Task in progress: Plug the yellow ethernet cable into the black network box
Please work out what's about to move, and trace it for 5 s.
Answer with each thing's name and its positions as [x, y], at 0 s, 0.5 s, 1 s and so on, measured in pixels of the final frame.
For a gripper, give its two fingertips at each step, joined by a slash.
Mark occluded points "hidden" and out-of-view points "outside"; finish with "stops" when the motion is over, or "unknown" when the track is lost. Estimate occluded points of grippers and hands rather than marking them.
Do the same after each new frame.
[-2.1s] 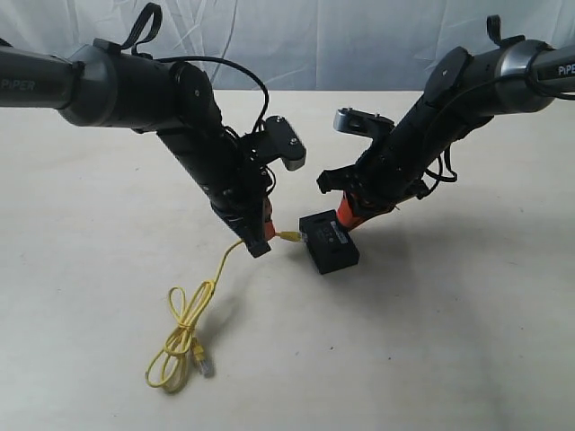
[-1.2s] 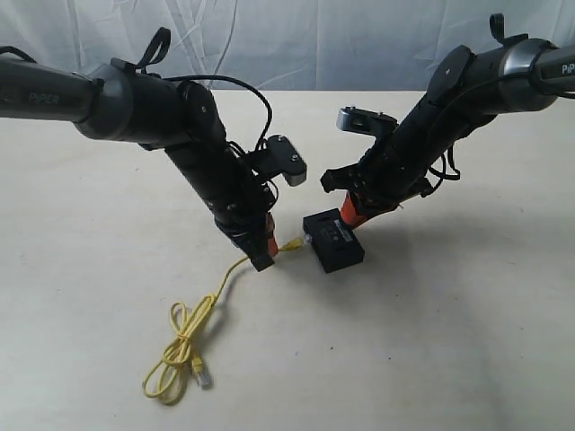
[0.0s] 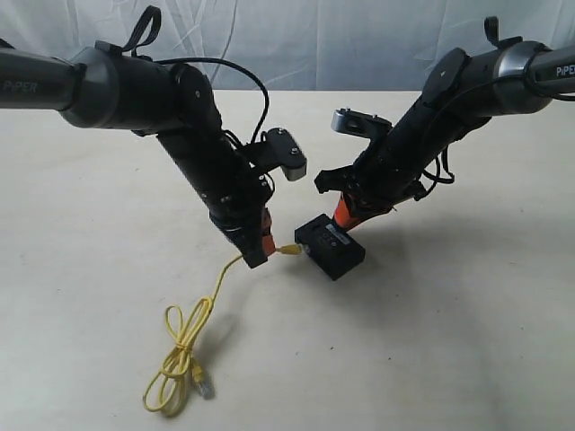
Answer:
yellow ethernet cable: [188, 343] [182, 341] [176, 338] [173, 341] [175, 353] [179, 351] [182, 348] [186, 345] [189, 341] [182, 348] [181, 348]
black network box: [330, 247] [327, 246] [324, 245] [323, 245] [323, 246] [324, 245] [324, 244] [324, 243] [325, 240] [313, 244] [309, 246]
robot's left gripper: [266, 249]/[267, 251] [257, 237]/[258, 239] [243, 232]/[243, 234] [259, 250]/[259, 252] [260, 260]/[261, 262] [265, 258]/[266, 260] [267, 253]/[268, 255] [269, 252]/[270, 254] [271, 246]/[272, 248] [273, 234]/[278, 243] [231, 203]/[243, 218]
robot's right gripper: [336, 227]/[340, 227] [335, 228]/[338, 228] [334, 228]/[338, 228] [333, 228]/[337, 228] [333, 228]/[337, 228] [333, 228]/[337, 228] [334, 227]/[337, 228] [334, 227]/[337, 227] [332, 224]/[336, 224] [325, 225]/[328, 225] [339, 196]/[343, 197]

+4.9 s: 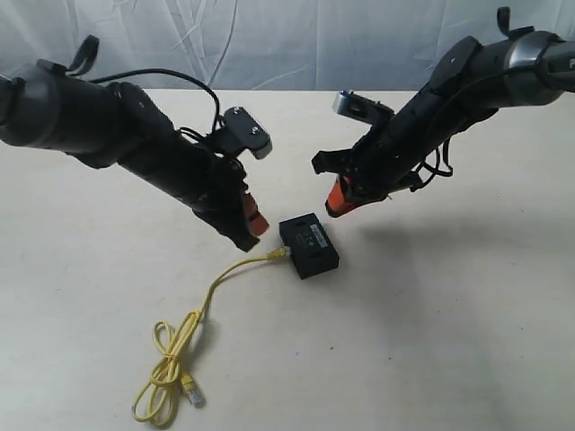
robot's left gripper: [252, 213]/[263, 230] [111, 179]/[112, 179] [39, 164]/[39, 164] [32, 156]/[32, 157] stops
robot's right gripper: [330, 210]/[334, 210] [409, 173]/[414, 173] [485, 178]/[491, 178] [508, 188]/[514, 188] outside outside outside outside outside outside outside

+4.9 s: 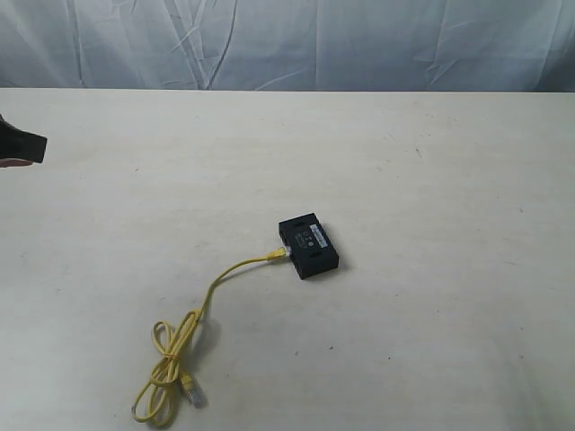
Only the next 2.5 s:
robot's left gripper: [30, 152]/[30, 152] outside outside outside outside outside

